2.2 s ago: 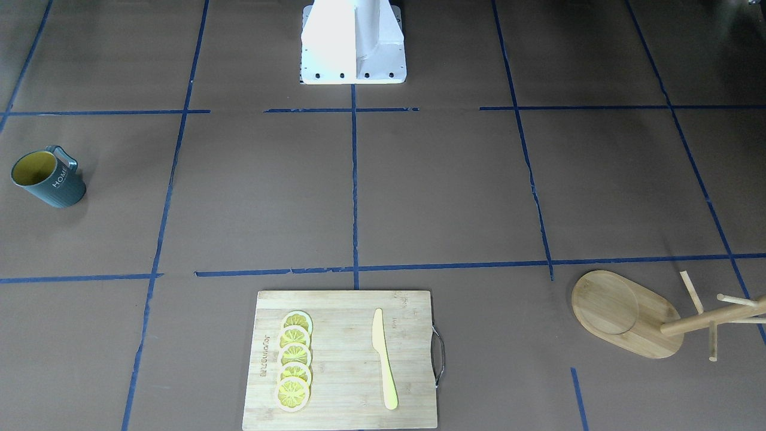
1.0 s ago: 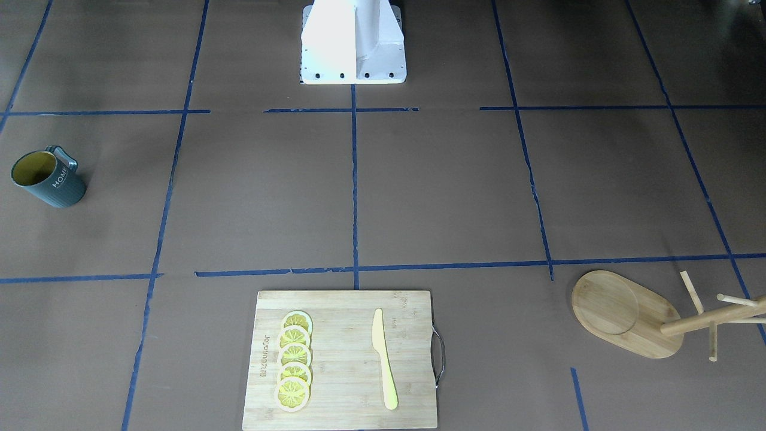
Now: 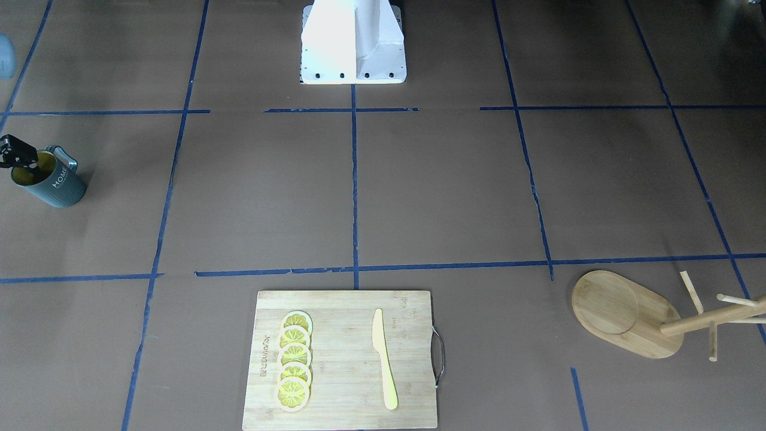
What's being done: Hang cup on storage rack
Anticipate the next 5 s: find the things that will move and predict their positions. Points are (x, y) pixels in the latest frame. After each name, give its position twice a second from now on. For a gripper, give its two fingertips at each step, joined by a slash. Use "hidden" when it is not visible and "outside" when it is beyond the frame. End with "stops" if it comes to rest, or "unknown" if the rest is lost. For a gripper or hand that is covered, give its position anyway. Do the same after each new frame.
blue mug with yellow interior: (50, 177) (55, 175) (60, 173) (64, 171) (153, 174) (246, 177) (339, 180) (363, 181) stops
robot's right gripper: (41, 171)/outside (48, 177)/(6, 194) (42, 186)/(34, 189) (48, 178)/(46, 179) (122, 173)/(120, 173) (235, 169)/(233, 169) (323, 169)/(321, 168) (352, 166)/(349, 166) (358, 172)/(337, 165) (352, 169)/(310, 159) (247, 169)/(197, 169)

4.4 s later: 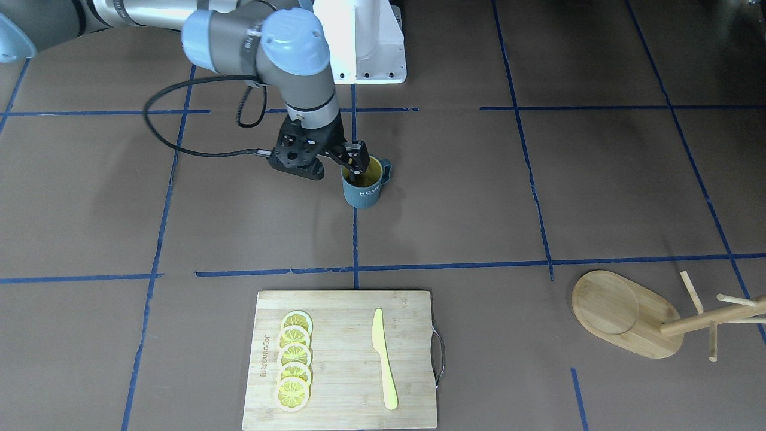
robot's left gripper: outside/(765, 149) outside/(765, 149) outside outside outside outside/(765, 157) (720, 187)/(677, 161) (589, 196)/(555, 166) (476, 188)/(449, 157) (415, 176)/(391, 147) (393, 177)/(370, 149)
robot's right gripper: (358, 170)/(316, 159) (263, 168)/(214, 166) (87, 174)/(31, 182) outside outside stops

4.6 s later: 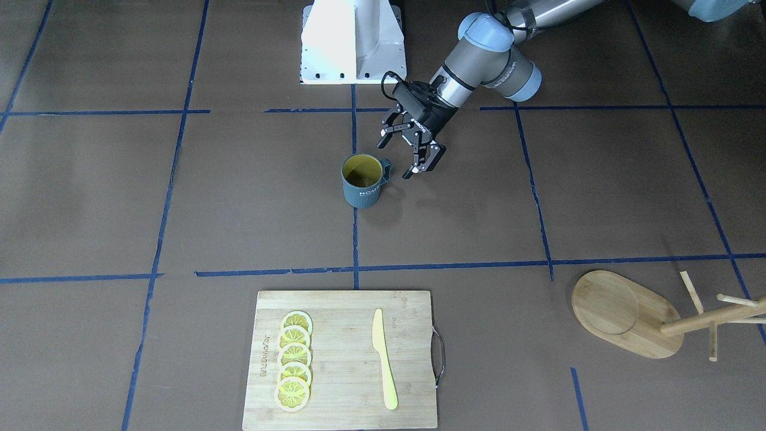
blue mug with yellow interior: (364, 181) (361, 181) (358, 181) (356, 181) (358, 181) (361, 181) (395, 201) (429, 222) (498, 250) (578, 280) (661, 296)
robot's left gripper: (407, 176)/(384, 148) (392, 177)/(369, 150) (385, 178)/(364, 152) (376, 174)/(367, 163) (370, 168)/(365, 161) (371, 165)/(363, 159) (385, 178)/(379, 174) (430, 198)/(428, 198) (496, 224)/(501, 228) (591, 260)/(603, 266) (658, 265)/(672, 271)

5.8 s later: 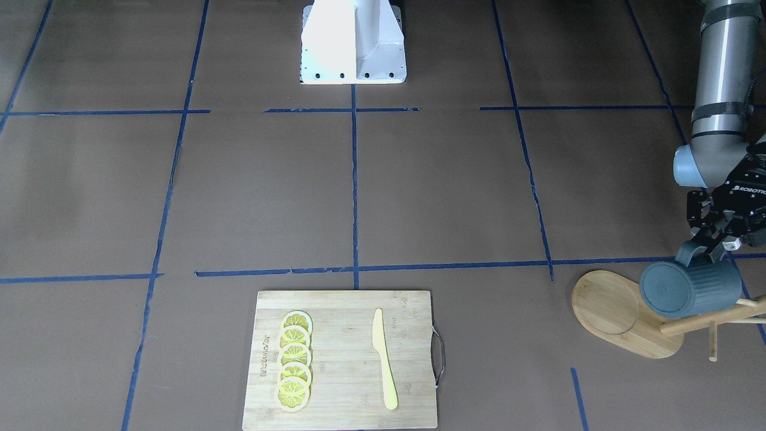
blue mug with yellow interior: (691, 284) (710, 288) (722, 293) (720, 299) (720, 303) (720, 306) (720, 309) (720, 309) (720, 301) (720, 286) (719, 276)
robot's left gripper: (685, 255)/(699, 260) (709, 260)/(724, 265) (719, 262)/(734, 266) (714, 265)/(728, 270) (699, 259)/(748, 275) (692, 249)/(756, 267) (689, 236)/(729, 244) (717, 245)/(725, 245) outside/(758, 262) outside outside

